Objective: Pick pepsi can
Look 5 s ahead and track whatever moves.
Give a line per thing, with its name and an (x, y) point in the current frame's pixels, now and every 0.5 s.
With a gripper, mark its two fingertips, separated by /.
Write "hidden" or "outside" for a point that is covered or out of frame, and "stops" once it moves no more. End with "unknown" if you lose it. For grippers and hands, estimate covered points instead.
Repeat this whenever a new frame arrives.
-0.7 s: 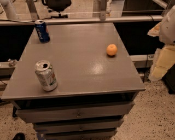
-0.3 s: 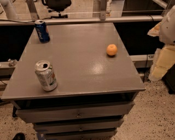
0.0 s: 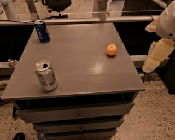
robot gripper: (146, 70)/(146, 63) (121, 57)/(122, 50) (99, 48)/(100, 42) (84, 45)/(86, 39) (78, 45)/(81, 39) (73, 45)/(76, 39) (66, 43)/(70, 38) (59, 40)/(63, 35) (51, 38)/(55, 32) (43, 38)/(48, 31) (40, 37)/(45, 30)

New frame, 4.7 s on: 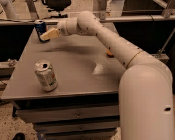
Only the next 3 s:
blue pepsi can: (42, 31) (42, 31) (43, 31) (43, 31) (45, 31) (51, 27) (58, 21)
robot gripper: (41, 38)/(46, 31) (39, 36)/(44, 30) (37, 34)/(41, 29) (37, 33)/(40, 28) (39, 33)/(42, 28) (46, 29)/(48, 24) (52, 23)/(55, 19)

